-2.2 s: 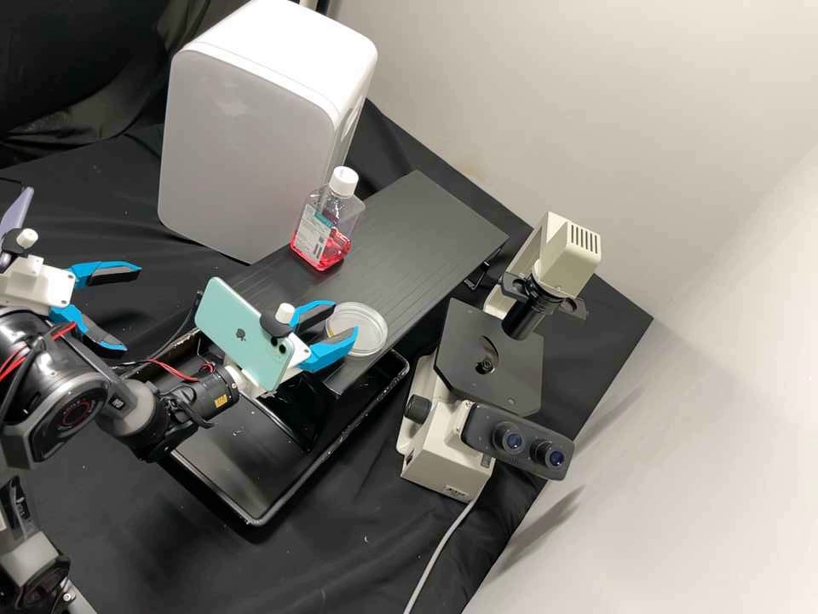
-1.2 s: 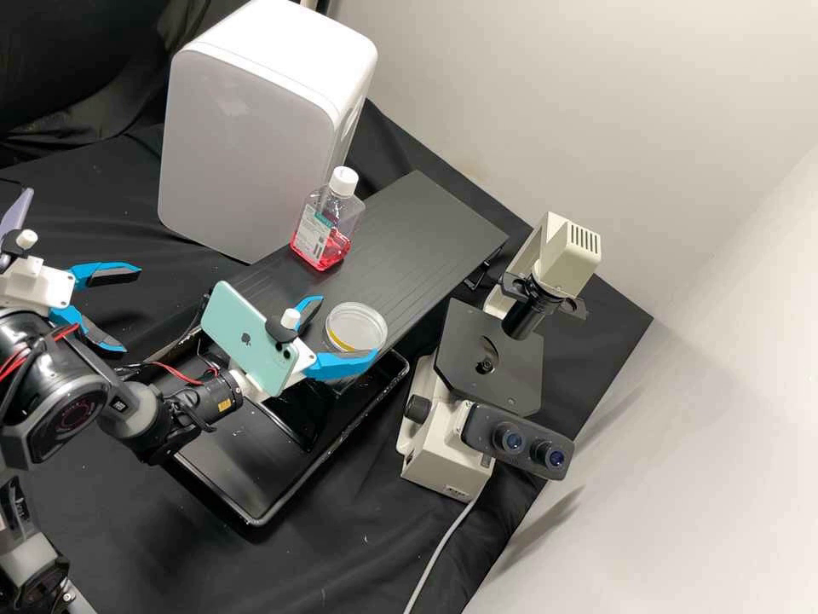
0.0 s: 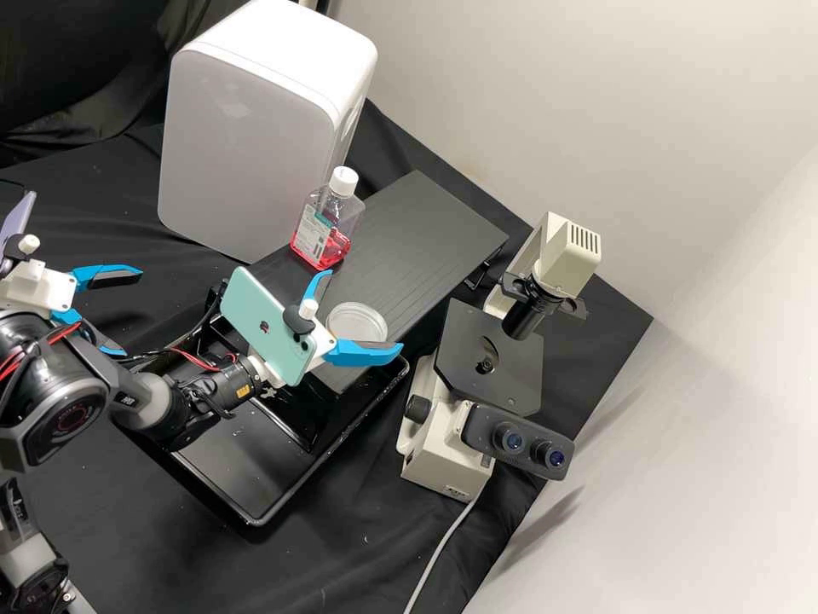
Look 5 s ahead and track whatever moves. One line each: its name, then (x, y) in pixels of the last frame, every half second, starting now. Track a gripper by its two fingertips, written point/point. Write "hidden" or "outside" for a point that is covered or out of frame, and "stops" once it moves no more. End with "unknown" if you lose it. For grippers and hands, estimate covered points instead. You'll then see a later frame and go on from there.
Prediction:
robot's right gripper: (396, 348)/(329, 277) (387, 350)/(320, 282) (384, 356)/(319, 285) (387, 368)/(325, 295) (387, 372)/(326, 299) (391, 365)/(327, 294) (383, 348)/(340, 301) (383, 348)/(340, 301) (391, 365)/(327, 294) stops

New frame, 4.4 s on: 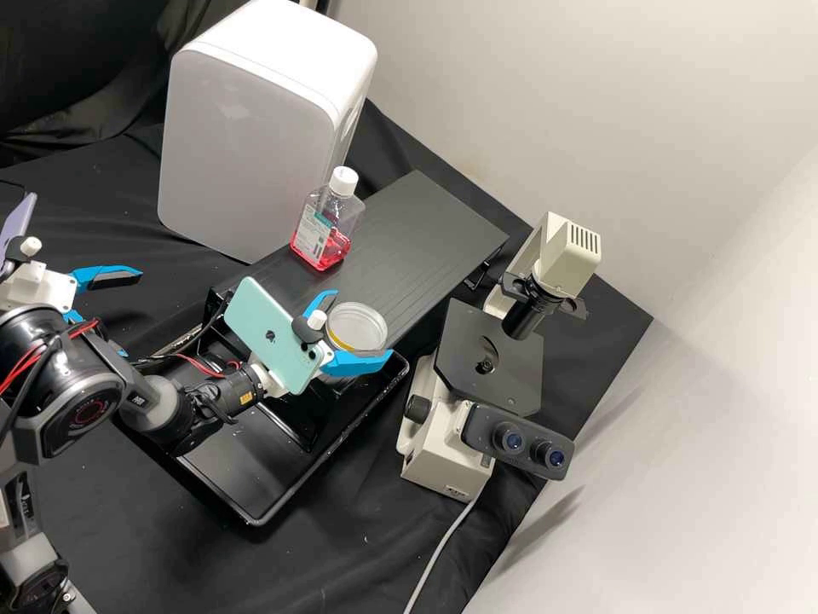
robot's right gripper: (383, 348)/(340, 301) (383, 348)/(340, 301) (391, 365)/(327, 294) (391, 365)/(327, 294) (386, 363)/(322, 294) (379, 351)/(336, 305) (379, 351)/(336, 305) (379, 351)/(336, 305) (379, 351)/(336, 305) (376, 350)/(333, 304) (373, 349)/(329, 302)

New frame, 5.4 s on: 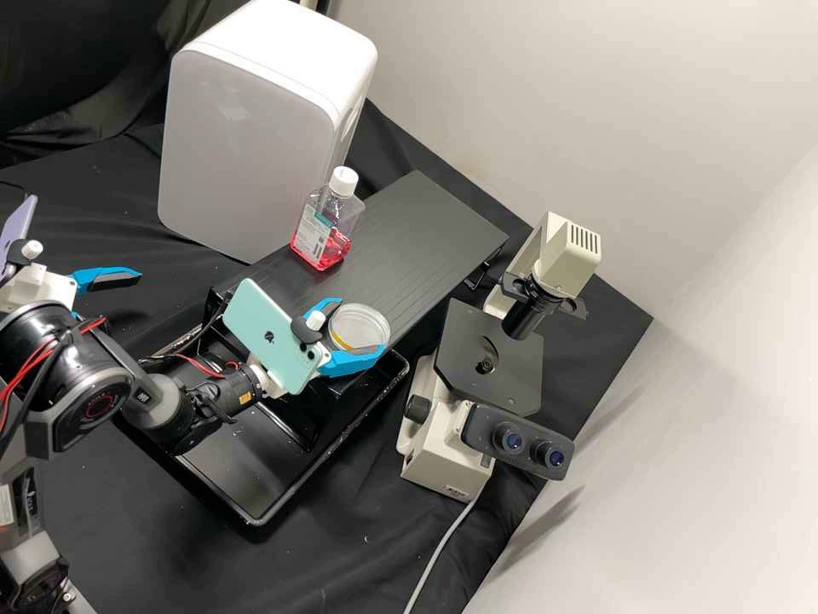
clear petri dish lid: (359, 329) (358, 329) (356, 328) (353, 327) (351, 324) (348, 323) (342, 319) (330, 308) (325, 304) (336, 315) (346, 325)
clear petri dish base: (358, 331) (357, 331) (355, 331) (353, 330) (351, 328) (348, 327) (342, 322) (330, 312) (325, 308) (336, 319) (346, 329)
robot's left gripper: (115, 356)/(133, 276) (116, 355)/(134, 276) (118, 354)/(135, 275) (118, 354)/(135, 275) (120, 351)/(135, 272) (120, 351)/(135, 272) (120, 351)/(135, 272) (119, 352)/(135, 274) (119, 352)/(135, 274) (119, 353)/(135, 274) (121, 321)/(129, 243)
robot's right gripper: (379, 351)/(336, 305) (377, 351)/(334, 305) (374, 350)/(330, 303) (368, 345)/(324, 299) (366, 344)/(322, 298) (343, 320)/(293, 280) (359, 338)/(313, 296) (367, 347)/(322, 303) (375, 361)/(308, 295) stops

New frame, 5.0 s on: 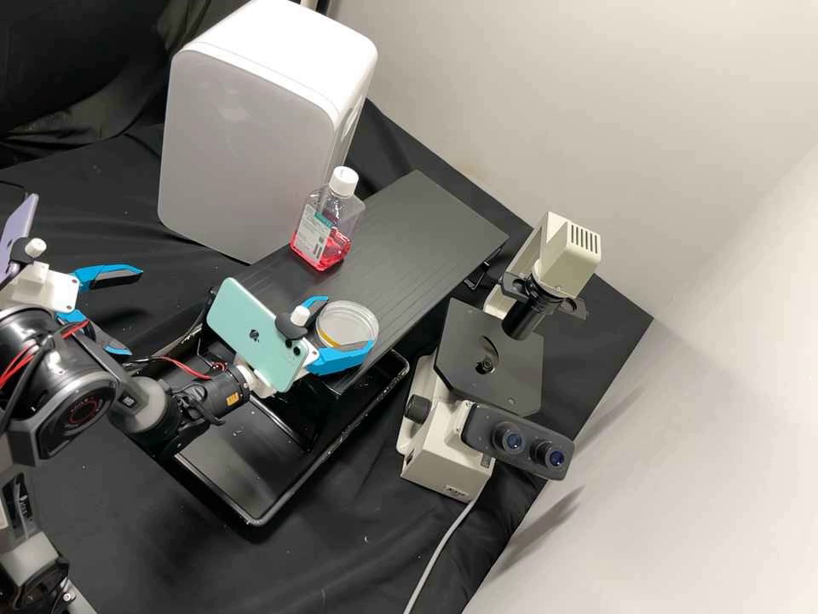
robot's left gripper: (119, 352)/(135, 274) (119, 352)/(135, 274) (119, 353)/(135, 274) (121, 315)/(127, 237) (117, 307)/(121, 229) (116, 309)/(122, 231) stops
robot's right gripper: (367, 347)/(322, 303) (375, 361)/(308, 295) (375, 361)/(308, 295) (376, 363)/(311, 294) (377, 362)/(311, 292) (378, 363)/(312, 294) (371, 350)/(327, 304) (371, 350)/(327, 303) (368, 346)/(324, 301) (363, 329)/(316, 285) (347, 311)/(296, 270)

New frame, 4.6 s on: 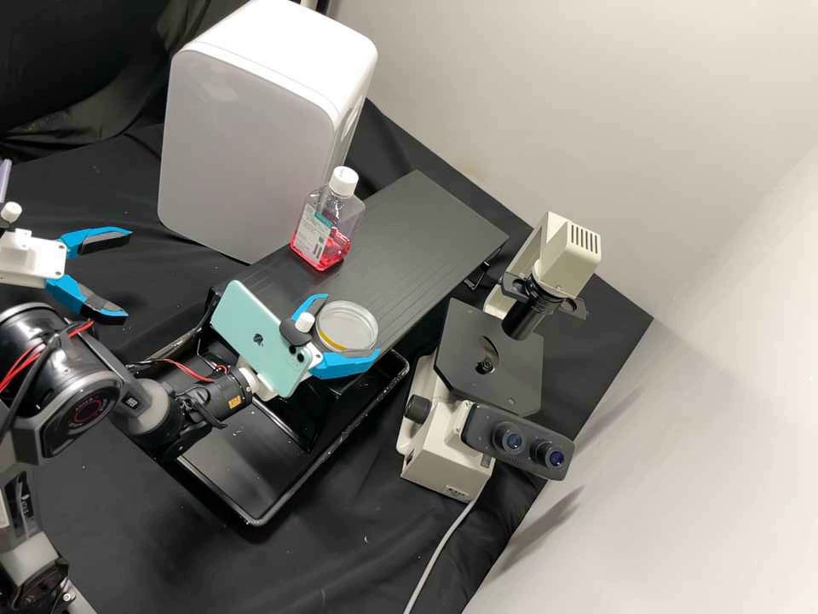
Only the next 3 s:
clear petri dish lid: (346, 326) (346, 325) (346, 323) (344, 314) (337, 302) (327, 298) (318, 299)
robot's right gripper: (371, 350)/(327, 304) (371, 350)/(327, 303) (365, 335)/(319, 290) (355, 319)/(306, 275) (340, 315)/(290, 276) (346, 326)/(271, 269) (348, 325)/(272, 269)

